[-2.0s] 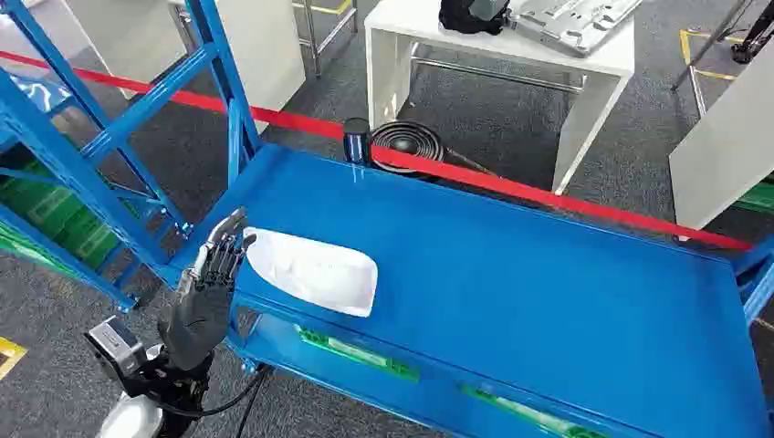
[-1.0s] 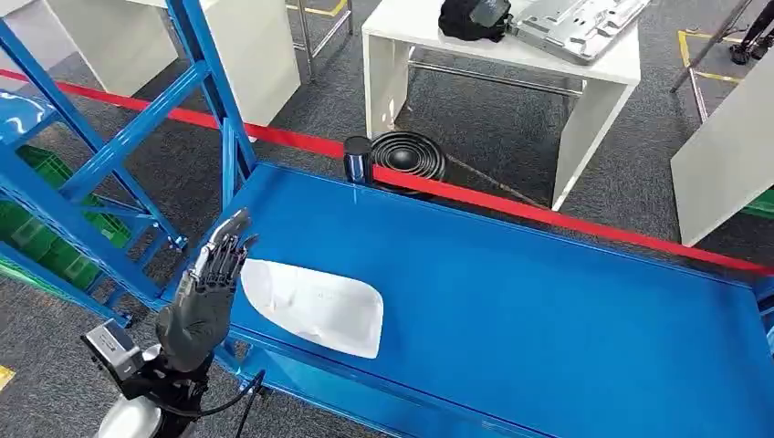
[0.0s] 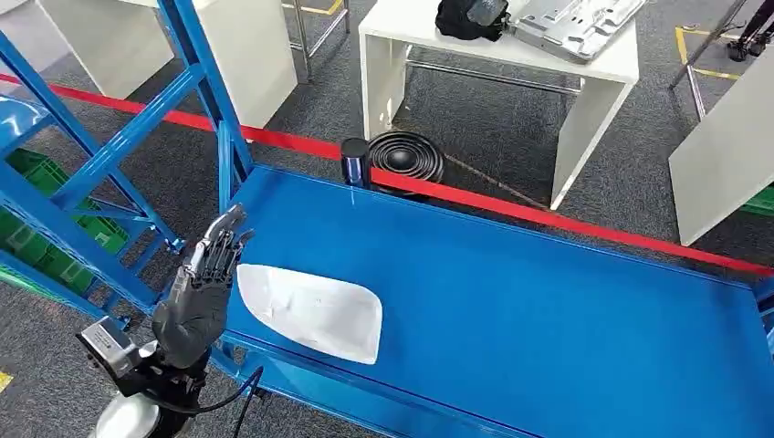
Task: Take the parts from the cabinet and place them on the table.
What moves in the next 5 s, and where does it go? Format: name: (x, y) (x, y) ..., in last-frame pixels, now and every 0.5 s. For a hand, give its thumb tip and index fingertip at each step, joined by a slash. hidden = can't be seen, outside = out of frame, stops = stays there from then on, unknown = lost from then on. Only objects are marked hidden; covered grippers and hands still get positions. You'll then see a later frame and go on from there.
white curved plastic part: (314, 312) (307, 308) (300, 305) (290, 304) (303, 299) (292, 299) (303, 296) (292, 296) (302, 295) (293, 293) (308, 289)
left robot hand: (252, 232)/(241, 207) (253, 232)/(243, 206) (255, 232)/(244, 206) (253, 235)/(242, 208) (262, 326)/(239, 206) (290, 327)/(250, 216) (312, 346)/(288, 244) (320, 380)/(318, 285) (286, 361)/(269, 266) (251, 316)/(215, 228) (266, 306)/(235, 221)

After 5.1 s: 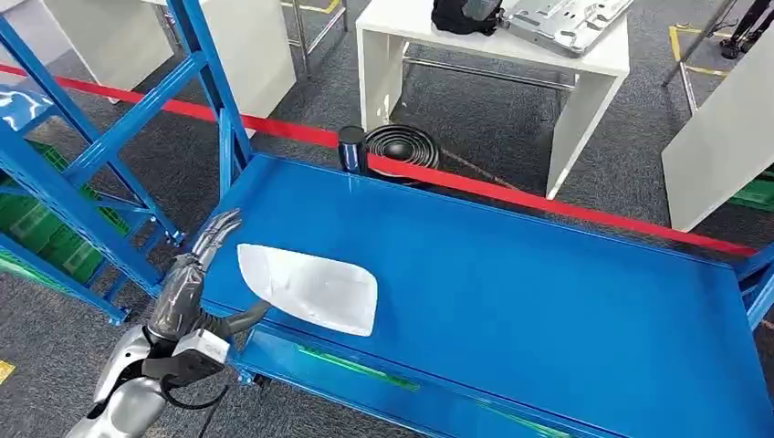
white curved plastic part: (311, 288) (294, 288) (303, 285) (307, 283) (308, 281) (293, 279) (313, 276) (295, 277) (314, 273) (294, 275) (312, 271)
left robot hand: (269, 304)/(239, 219) (275, 307)/(248, 223) (301, 306)/(282, 217) (323, 313)/(316, 222) (338, 321)/(345, 232) (345, 334)/(363, 248) (343, 332)/(366, 253) (346, 339)/(374, 261) (346, 335)/(379, 264) (352, 342)/(386, 273) (348, 336)/(385, 273)

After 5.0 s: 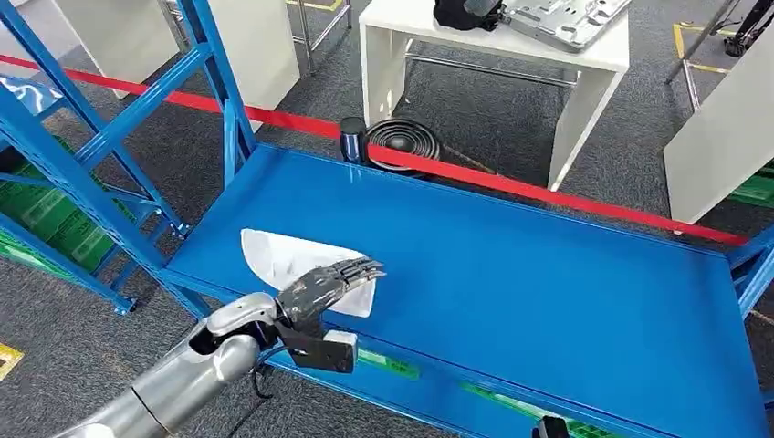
white curved plastic part: (312, 271) (302, 271) (308, 269) (306, 268) (303, 267) (298, 264) (291, 262) (276, 264) (273, 264) (272, 263) (271, 250)
left robot hand: (348, 336)/(385, 273) (342, 342)/(380, 279) (339, 340)/(374, 277) (336, 339)/(368, 275) (333, 338)/(363, 274) (332, 329)/(358, 280) (334, 313)/(342, 299) (337, 313)/(343, 300) (336, 312)/(343, 298) (335, 310)/(342, 296) (334, 292)/(340, 278)

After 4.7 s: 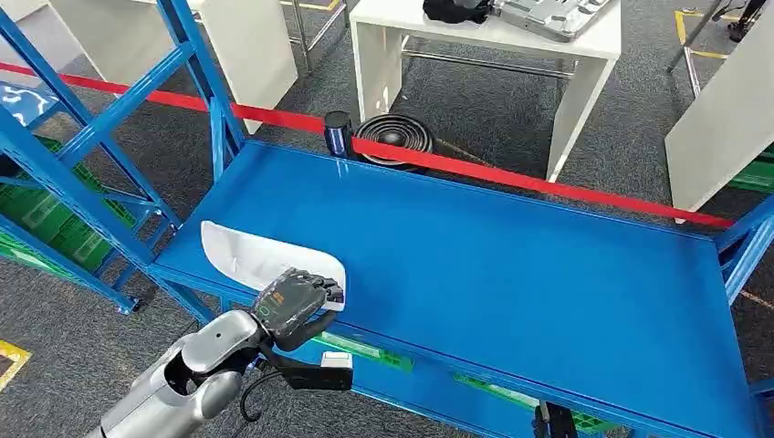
white curved plastic part: (275, 265) (269, 240) (260, 207) (265, 152) (282, 132) (277, 156) (267, 188) (259, 216) (264, 223) stops
left robot hand: (336, 311)/(342, 298) (333, 279)/(339, 265) (333, 260)/(340, 247) (324, 204)/(330, 188) (271, 171)/(272, 147) (244, 190)/(243, 165) (225, 221)/(225, 195) (212, 247)/(213, 221) (218, 255)/(218, 229) stops

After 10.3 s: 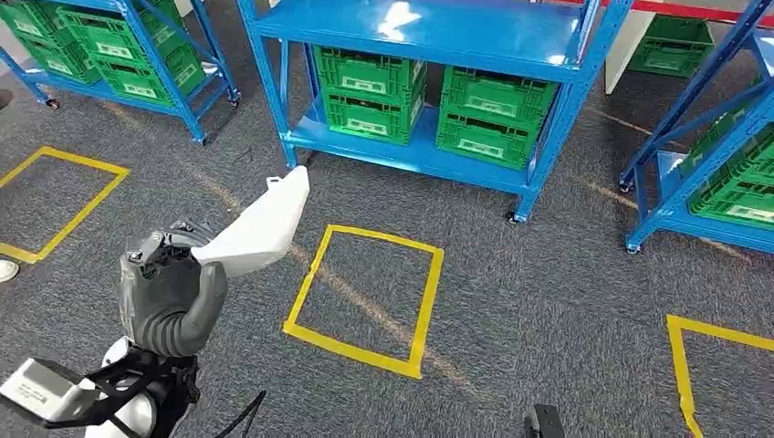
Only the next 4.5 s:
white curved plastic part: (258, 229) (255, 226) (255, 227) (247, 228) (230, 226) (212, 225) (206, 230) (197, 225) (202, 225) (210, 223)
left robot hand: (213, 265)/(213, 238) (210, 263)/(210, 236) (211, 263)/(211, 236) (202, 262)/(200, 236) (183, 256)/(177, 232) (165, 250)/(153, 228) (157, 247)/(143, 230) (151, 233)/(137, 218) (154, 231)/(139, 215) (164, 225)/(149, 212)

